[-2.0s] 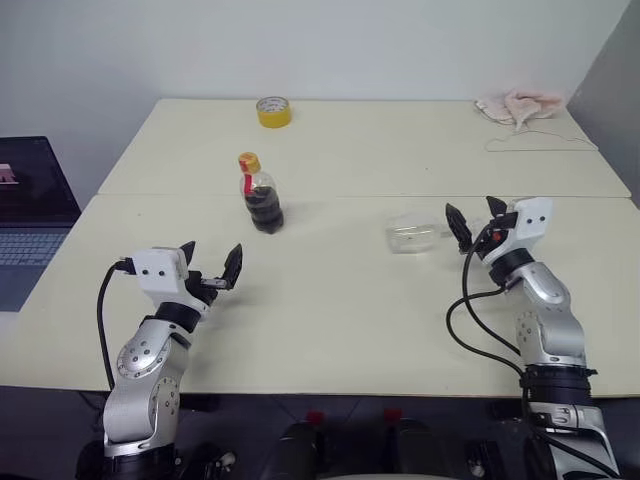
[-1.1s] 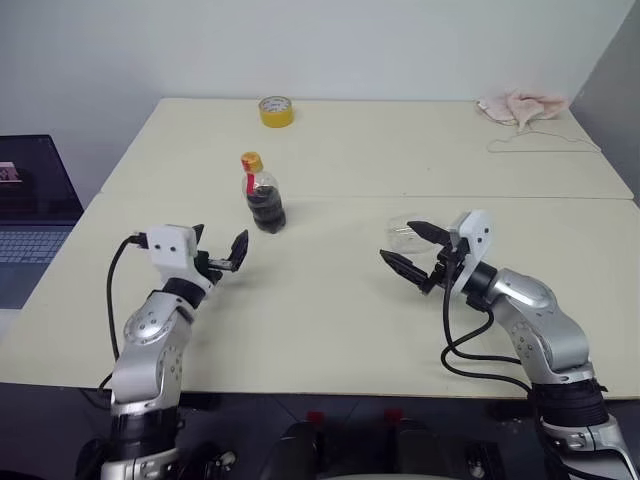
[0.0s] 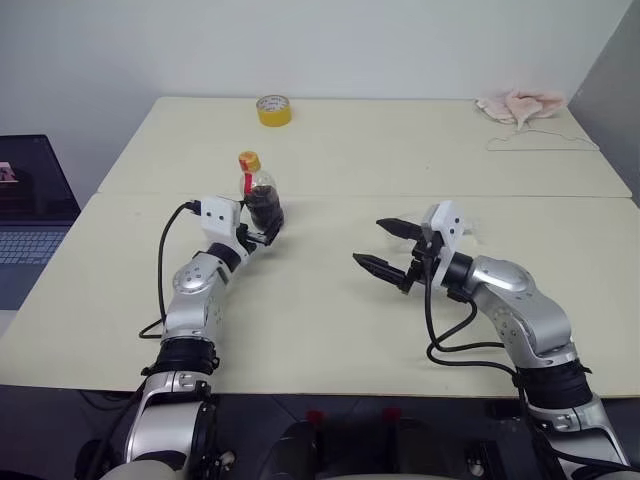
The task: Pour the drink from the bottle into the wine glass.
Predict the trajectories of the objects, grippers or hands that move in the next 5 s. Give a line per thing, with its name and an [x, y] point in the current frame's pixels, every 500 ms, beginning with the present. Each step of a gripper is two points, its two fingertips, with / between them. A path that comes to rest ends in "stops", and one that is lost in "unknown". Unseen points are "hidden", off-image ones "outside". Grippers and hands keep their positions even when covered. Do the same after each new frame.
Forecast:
plastic bottle of dark drink: [261, 197] [262, 197] [265, 195] [268, 197] [323, 216] [342, 222] [350, 228] [352, 230] [356, 232] [376, 253] [380, 263]
yellow bottle cap: [249, 161] [250, 161] [255, 160] [258, 163] [318, 183] [341, 188] [352, 193] [356, 194] [360, 196] [381, 223] [387, 237]
left gripper: [243, 200]/[281, 211] [247, 194]/[284, 203] [252, 184]/[288, 192] [254, 186]/[286, 192] [312, 204]/[342, 212] [332, 210]/[358, 222] [340, 215]/[366, 228] [342, 216]/[368, 229] [346, 218]/[372, 231] [372, 239]/[396, 256] [377, 247]/[401, 266]
right gripper: [352, 254]/[376, 221] [352, 253]/[375, 221] [354, 253]/[377, 221] [355, 253]/[379, 221] [350, 191]/[386, 162] [338, 199]/[372, 170] [336, 198]/[365, 175] [338, 195]/[359, 177] [342, 193]/[354, 181] [369, 231]/[368, 209] [376, 248]/[372, 225]

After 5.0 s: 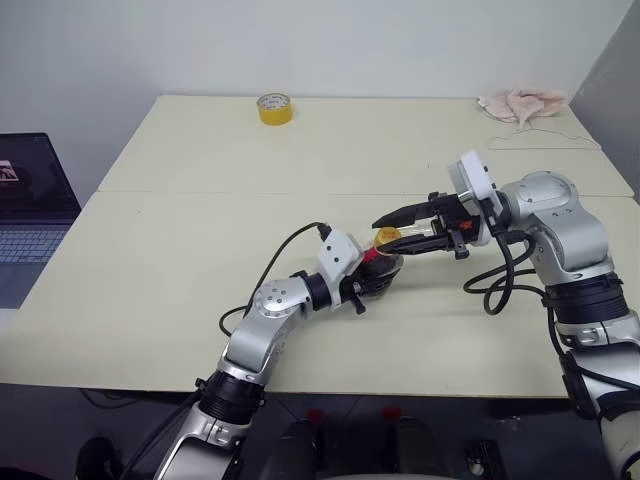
plastic bottle of dark drink: [380, 264] [370, 250] [339, 242] [335, 243] [334, 245] [336, 245] [343, 246] [331, 238] stops
yellow bottle cap: [387, 238] [374, 221] [336, 208] [333, 208] [335, 210] [339, 210] [347, 211] [332, 202] stops
left gripper: [377, 247]/[401, 267] [363, 237]/[386, 255] [329, 226]/[358, 239] [325, 227]/[353, 240] [324, 229]/[352, 243] [326, 229]/[354, 244] [333, 231]/[360, 247] [320, 231]/[347, 246] stops
right gripper: [376, 249]/[372, 226] [362, 263]/[353, 207] [344, 170]/[371, 130] [317, 195]/[350, 161] [293, 202]/[330, 172] [297, 200]/[335, 174] [316, 205]/[352, 179] [376, 214]/[403, 183] [331, 205]/[359, 176] [313, 204]/[344, 178] [299, 205]/[331, 181]

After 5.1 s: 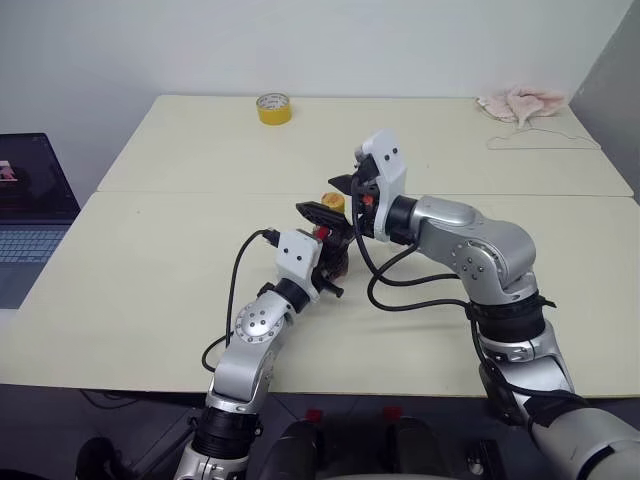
plastic bottle of dark drink: [332, 239] [332, 239] [328, 237] [324, 235] [325, 235] [325, 235] [325, 235] [324, 235] [260, 222] [210, 223] [212, 226]
yellow bottle cap: [333, 203] [335, 203] [330, 200] [325, 198] [327, 198] [328, 198] [328, 197] [356, 163] [523, 161] [541, 247] [539, 246]
left gripper: [321, 232]/[347, 247] [321, 232]/[347, 247] [317, 231]/[344, 246] [313, 230]/[339, 243] [314, 230]/[340, 243] [314, 230]/[341, 243] [314, 230]/[341, 243] [313, 230]/[340, 243] [244, 217]/[277, 222] [192, 217]/[226, 217] [194, 220]/[227, 220]
right gripper: [296, 205]/[328, 181] [318, 204]/[349, 181] [344, 214]/[370, 187] [332, 213]/[358, 182] [310, 207]/[339, 179] [307, 204]/[330, 182] [309, 200]/[322, 187] [339, 162]/[350, 154] [508, 155]/[522, 154] [527, 238]/[550, 238] [514, 227]/[558, 227]

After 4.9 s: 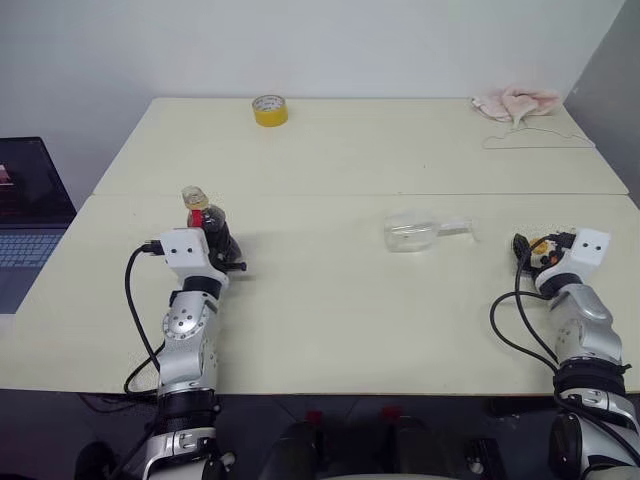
clear wine glass: [430, 232] [430, 232] [430, 232] [430, 232] [430, 232] [430, 232] [430, 232] [430, 232] [430, 231] [425, 221] [391, 193]
left gripper: [193, 221]/[226, 221] [197, 217]/[230, 217] [201, 212]/[233, 212] [192, 214]/[241, 214] [192, 223]/[243, 224] [207, 257]/[252, 254] [274, 261]/[313, 275] [322, 254]/[355, 281] [332, 262]/[365, 291] [327, 262]/[361, 288] [313, 256]/[348, 280]
right gripper: [516, 234]/[560, 235] [505, 198]/[549, 197] [493, 162]/[537, 159] [491, 164]/[533, 161] [474, 162]/[516, 155] [458, 166]/[500, 151] [453, 217]/[477, 178] [446, 247]/[452, 206] [444, 238]/[447, 208] [438, 224]/[440, 215] [392, 213]/[399, 206]

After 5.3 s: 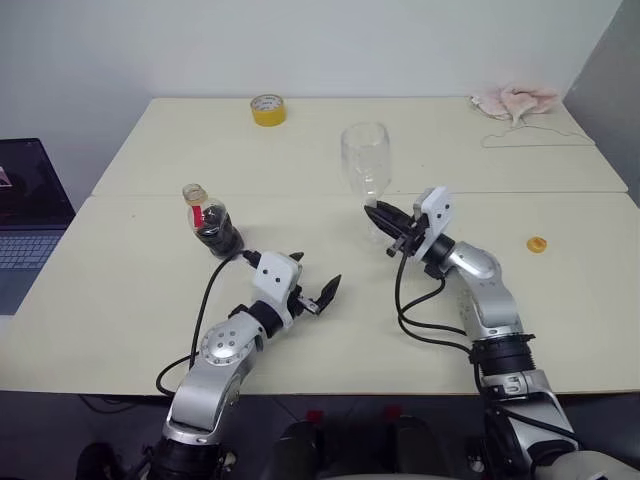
plastic bottle of dark drink: [215, 223] [215, 223] [215, 223] [215, 223] [216, 223] [221, 221] [224, 220] stops
clear wine glass: [370, 176] [353, 209] [369, 223] [372, 227] [373, 228] [376, 229] stops
left gripper: [304, 253]/[341, 275] [304, 250]/[340, 272] [304, 251]/[340, 273] [302, 251]/[338, 273] [287, 255]/[324, 274] [226, 263]/[271, 271] [185, 255]/[234, 257] [185, 231]/[234, 233] [193, 219]/[242, 226] [202, 212]/[252, 221] [210, 211]/[249, 217]
right gripper: [364, 206]/[375, 200] [351, 232]/[361, 227] [361, 243]/[371, 239] [358, 266]/[376, 248] [372, 278]/[392, 248] [428, 252]/[444, 214] [456, 242]/[470, 197] [448, 249]/[460, 199] [443, 251]/[454, 198] [439, 252]/[450, 199] [437, 252]/[449, 199]

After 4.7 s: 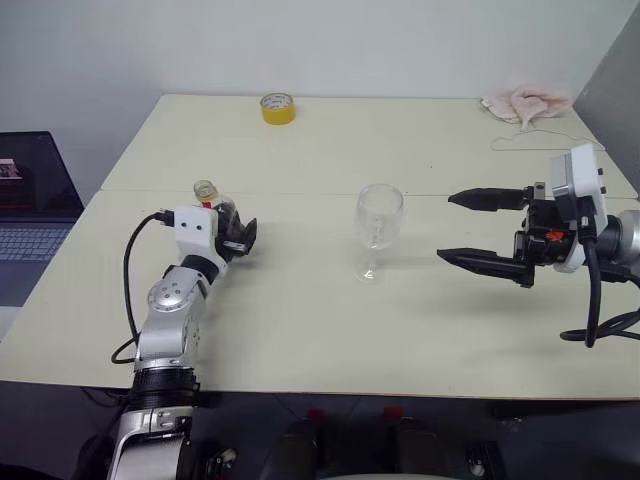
plastic bottle of dark drink: [224, 220] [230, 219] [262, 177] [298, 138] [331, 137] [345, 142] [346, 144] [343, 142] [343, 146] [348, 155] [346, 155]
left gripper: [206, 210]/[256, 218] [212, 212]/[245, 216] [245, 168]/[277, 175] [283, 130]/[312, 146] [314, 124]/[338, 149] [330, 125]/[345, 155] [336, 124]/[342, 157] [347, 123]/[337, 156] [355, 128]/[337, 160] [360, 138]/[339, 168] [358, 140]/[336, 168]
right gripper: [437, 252]/[448, 199] [437, 252]/[449, 199] [442, 252]/[455, 201] [448, 260]/[465, 211] [446, 262]/[466, 213] [444, 262]/[464, 213] [443, 262]/[464, 213] [443, 261]/[465, 213] [442, 262]/[464, 214] [442, 259]/[464, 211] [442, 257]/[466, 210]

